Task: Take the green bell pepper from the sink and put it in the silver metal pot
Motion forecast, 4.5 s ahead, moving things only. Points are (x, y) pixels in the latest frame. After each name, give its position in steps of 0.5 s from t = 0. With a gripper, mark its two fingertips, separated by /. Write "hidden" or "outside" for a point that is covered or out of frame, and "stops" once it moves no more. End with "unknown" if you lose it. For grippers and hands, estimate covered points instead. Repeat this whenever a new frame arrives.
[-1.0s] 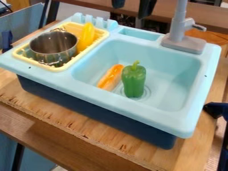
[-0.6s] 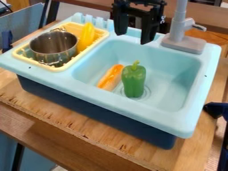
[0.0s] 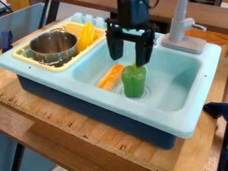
green bell pepper: (134, 80) (134, 80) (134, 81) (129, 71) (109, 19) hidden (50, 24) (52, 29) (49, 37) (53, 51)
black robot gripper: (116, 59)/(141, 66) (121, 66)/(142, 73) (129, 66)/(139, 70) (126, 58)/(133, 59) (106, 2)/(113, 3) outside (45, 7)/(53, 8) (45, 13)/(53, 14) (43, 22)/(50, 23) (48, 39)/(55, 40)

